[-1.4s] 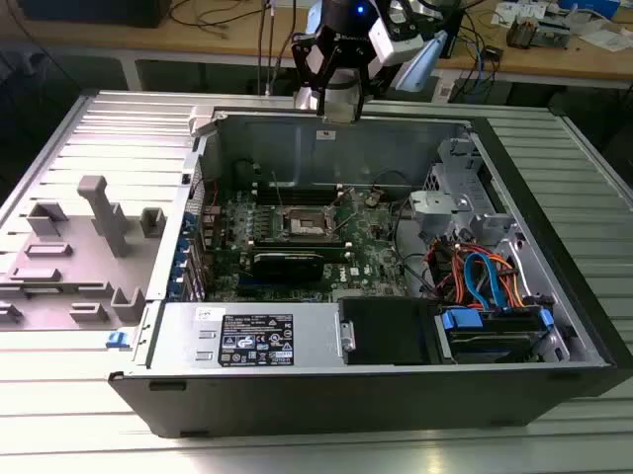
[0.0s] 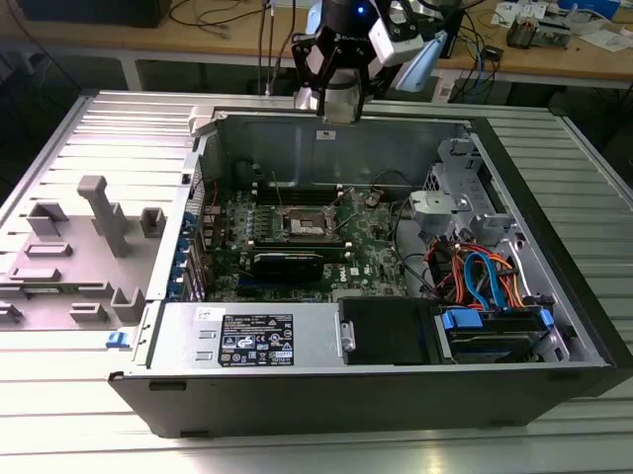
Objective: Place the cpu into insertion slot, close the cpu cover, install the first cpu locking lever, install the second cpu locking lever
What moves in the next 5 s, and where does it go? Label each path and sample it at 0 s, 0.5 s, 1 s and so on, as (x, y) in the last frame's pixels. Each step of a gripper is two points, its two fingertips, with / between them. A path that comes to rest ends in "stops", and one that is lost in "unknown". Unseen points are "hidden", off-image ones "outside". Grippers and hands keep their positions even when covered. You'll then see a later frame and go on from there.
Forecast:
square silver CPU chip: (339, 113) (339, 115) (339, 117) (339, 119) (340, 125) (340, 129) stops
gripper: (352, 115)/(321, 113) (353, 119)/(321, 117) (353, 121)/(321, 118) (353, 121)/(321, 119) (354, 129)/(321, 127) stops

